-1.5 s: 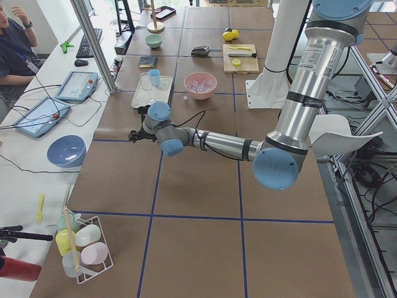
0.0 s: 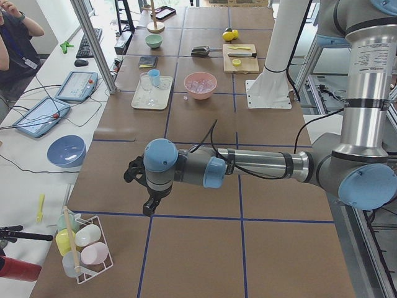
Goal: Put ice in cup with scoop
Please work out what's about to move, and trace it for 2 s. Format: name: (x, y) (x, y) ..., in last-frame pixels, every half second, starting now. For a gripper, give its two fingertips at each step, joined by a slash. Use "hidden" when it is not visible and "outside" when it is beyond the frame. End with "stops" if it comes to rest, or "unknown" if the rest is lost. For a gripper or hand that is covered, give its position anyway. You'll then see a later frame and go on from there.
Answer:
robot's left gripper: (152, 211)/(165, 190) (157, 208)/(165, 186) (160, 217)/(167, 194) (166, 222)/(171, 199) (169, 225)/(174, 201)

